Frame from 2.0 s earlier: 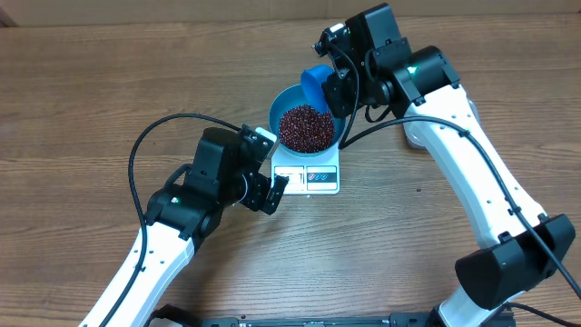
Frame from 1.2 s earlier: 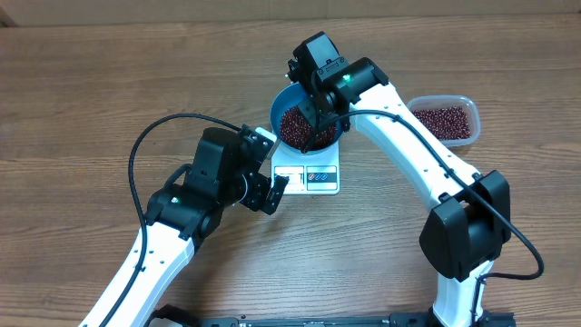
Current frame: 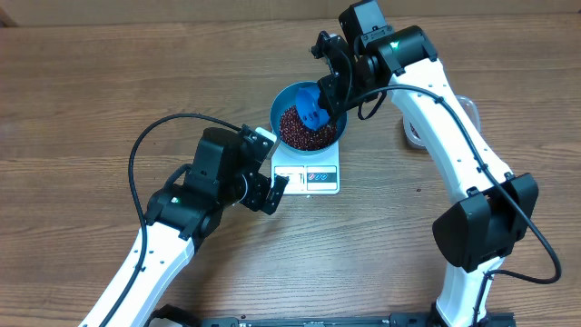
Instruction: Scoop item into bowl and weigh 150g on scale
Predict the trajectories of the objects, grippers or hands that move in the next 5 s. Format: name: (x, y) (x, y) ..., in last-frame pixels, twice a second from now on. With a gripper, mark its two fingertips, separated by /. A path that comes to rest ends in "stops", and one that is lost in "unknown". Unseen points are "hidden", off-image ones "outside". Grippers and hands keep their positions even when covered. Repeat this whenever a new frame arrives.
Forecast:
blue measuring scoop: (318, 104) (351, 93) (402, 87) (474, 91) hidden (436, 144) (419, 170) (419, 179) (420, 185) stops
robot's right gripper: (324, 104)/(324, 104) (333, 99)/(333, 99) (418, 82)/(418, 82) (478, 95)/(478, 95) (480, 94)/(480, 94) (471, 118)/(471, 118) (424, 170)/(424, 170) (422, 175)/(435, 181) (431, 179)/(465, 199) (463, 152)/(504, 179) (438, 136)/(491, 137)

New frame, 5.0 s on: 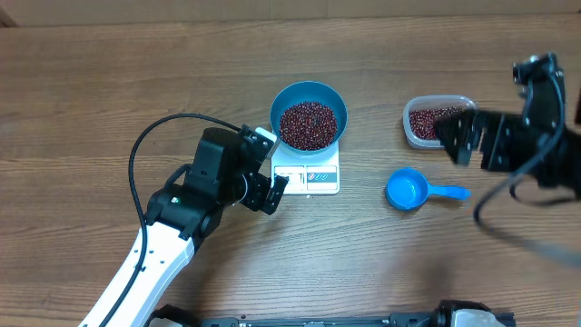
robot's left gripper: (246, 159)/(286, 181) (246, 159)/(286, 181) (246, 159)/(286, 181) (246, 159)/(286, 181) (246, 159)/(286, 181) (246, 159)/(285, 181) (246, 159)/(285, 181) (227, 149)/(271, 170) (157, 159)/(211, 167) (162, 187)/(212, 192) (160, 190)/(210, 193)
robot's right gripper: (438, 131)/(491, 134) (448, 149)/(505, 148) (458, 126)/(521, 122) (422, 173)/(475, 165) (408, 185)/(456, 176) stops

